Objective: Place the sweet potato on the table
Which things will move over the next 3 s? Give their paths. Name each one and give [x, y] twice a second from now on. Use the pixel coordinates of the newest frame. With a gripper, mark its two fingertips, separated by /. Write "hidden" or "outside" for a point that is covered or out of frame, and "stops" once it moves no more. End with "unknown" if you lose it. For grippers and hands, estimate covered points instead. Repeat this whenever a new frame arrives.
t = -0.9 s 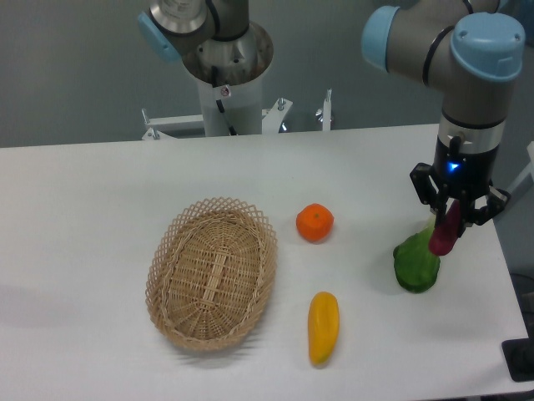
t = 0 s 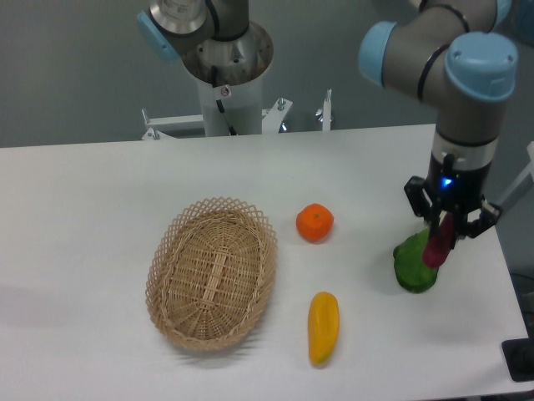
purple sweet potato: [440, 240] [414, 291] [390, 313] [380, 302] [386, 303] [392, 305] [397, 307]
gripper: [450, 240]/[436, 234] [423, 292]/[409, 288] [396, 314]/[383, 312] [387, 299]/[373, 297] [407, 299]/[360, 293] [451, 307]/[396, 305] [518, 257]/[454, 252]

